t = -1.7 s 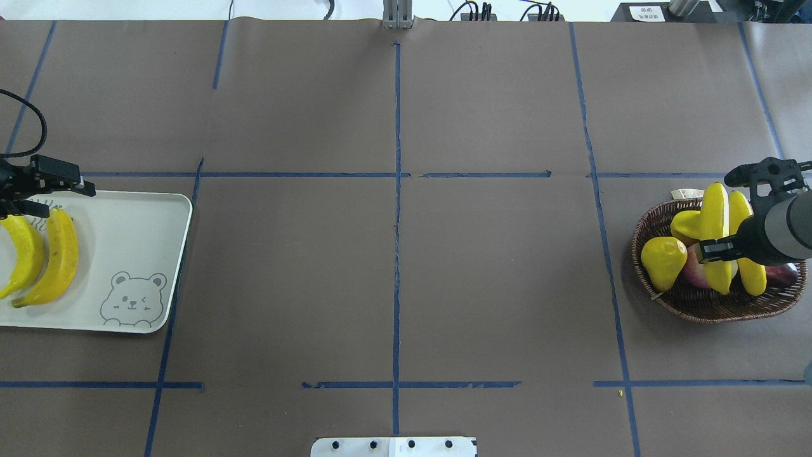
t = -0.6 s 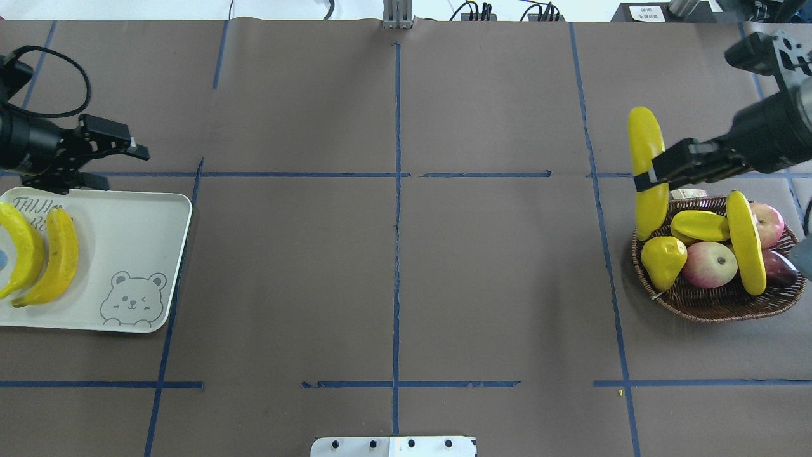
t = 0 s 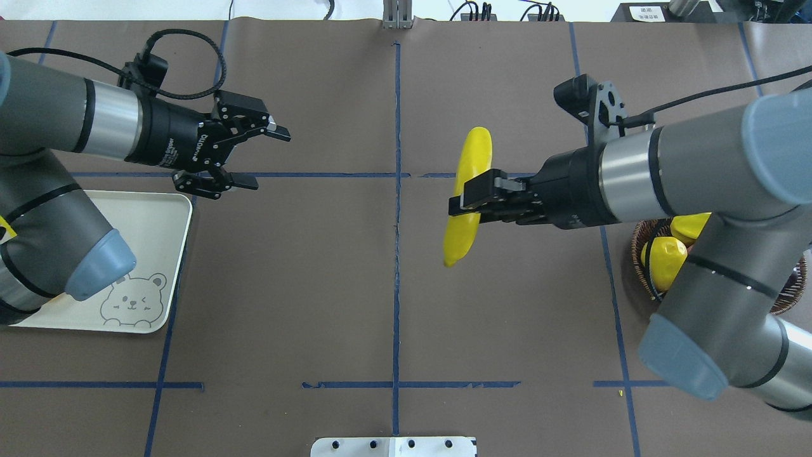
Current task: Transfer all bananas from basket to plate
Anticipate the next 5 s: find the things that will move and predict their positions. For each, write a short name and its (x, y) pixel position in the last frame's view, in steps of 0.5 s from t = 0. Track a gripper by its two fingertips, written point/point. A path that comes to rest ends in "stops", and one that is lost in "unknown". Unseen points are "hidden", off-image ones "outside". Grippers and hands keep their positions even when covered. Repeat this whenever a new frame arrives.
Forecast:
yellow banana: (468, 196) (436, 218) (405, 239) (404, 239) (404, 240) (401, 245) (379, 234) (301, 227) (186, 230) (121, 238) (100, 246)
robot's left gripper: (256, 182)/(286, 139) (329, 188)/(361, 141) (369, 207)/(404, 162) (389, 232)/(425, 189) (399, 237)/(434, 196) (410, 228)/(427, 209) (399, 211)/(414, 193) (310, 185)/(323, 170) (185, 204)/(200, 194) (117, 225)/(134, 218) (99, 229)/(117, 223)
robot's right gripper: (451, 208)/(474, 215) (392, 250)/(416, 255) (384, 257)/(407, 261) (383, 257)/(407, 262) (383, 258)/(407, 263) (382, 256)/(411, 262) (380, 252)/(429, 262) (423, 241)/(469, 253) (488, 222)/(531, 237) (506, 205)/(548, 222) (514, 197)/(556, 216)

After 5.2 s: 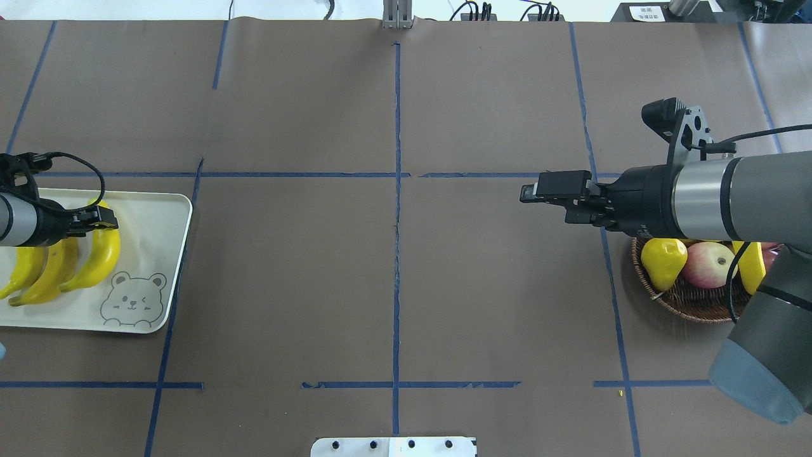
yellow banana: (746, 242) (746, 242) (746, 242) (746, 242) (746, 242) (746, 242) (746, 242) (748, 242) (756, 236) (780, 207) (745, 165)
robot's left gripper: (90, 230)/(113, 225) (72, 237)/(117, 226) (94, 221)/(142, 205) (111, 215)/(158, 197) (124, 219)/(171, 201) (133, 219)/(179, 201) (141, 220)/(187, 201) stops
robot's right gripper: (523, 194)/(564, 214) (588, 191)/(629, 207) (691, 213)/(737, 213) (740, 234)/(791, 224) (740, 257)/(790, 240) (735, 268)/(782, 250) (737, 271)/(778, 256) (741, 271)/(775, 258) (752, 264)/(772, 256) (773, 231)/(793, 225) (736, 189)/(752, 186)

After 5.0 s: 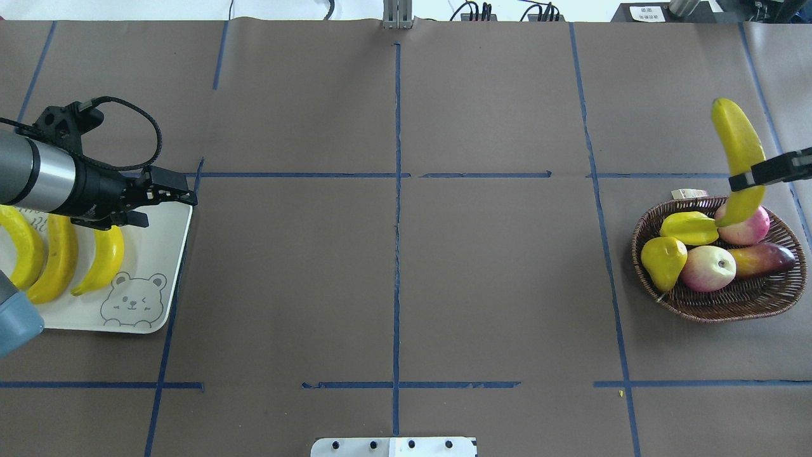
yellow banana: (742, 161) (589, 159) (467, 196) (411, 233) (404, 243) (397, 254) (395, 255) (393, 256) (383, 252) (321, 231) (230, 229)
robot's left gripper: (149, 220)/(194, 200) (214, 203)/(252, 171) (281, 192)/(314, 150) (333, 206)/(370, 163) (364, 229)/(404, 189) (384, 234)/(424, 195) (399, 232)/(429, 203) (410, 226)/(424, 212) (401, 216)/(415, 204) (333, 195)/(346, 185) (218, 198)/(232, 191)
robot's right gripper: (729, 184)/(745, 182) (581, 161)/(598, 166) (431, 215)/(450, 222) (385, 262)/(405, 267) (378, 270)/(398, 275) (377, 271)/(397, 275) (377, 272)/(397, 276) (374, 268)/(402, 274) (373, 264)/(421, 274) (408, 268)/(453, 278) (444, 245)/(488, 258)

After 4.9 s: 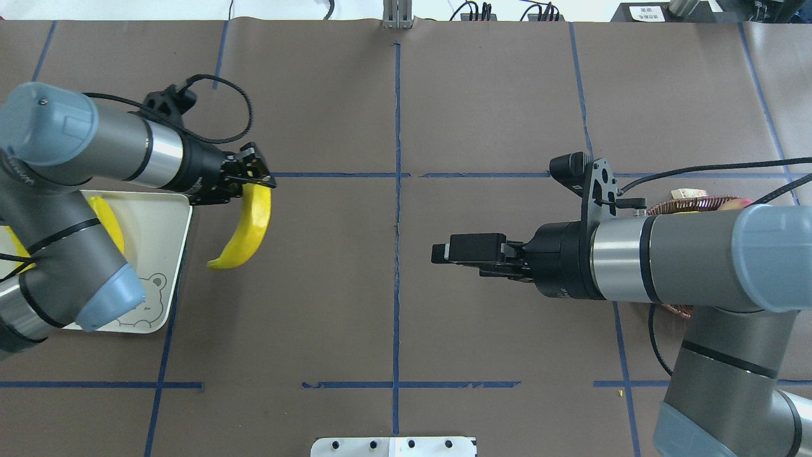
yellow banana: (247, 226) (167, 239) (126, 249) (132, 250) (137, 251) stops
robot's left gripper: (243, 195)/(256, 186) (159, 217)/(173, 211) (135, 224)/(151, 218) (122, 229)/(159, 216) (90, 207)/(140, 198) outside/(25, 161) outside outside outside outside outside
robot's right gripper: (439, 250)/(483, 263) (453, 234)/(496, 249) (454, 232)/(497, 247) (465, 221)/(508, 237) (521, 192)/(570, 200) (626, 157)/(680, 147) (770, 118)/outside outside outside outside outside

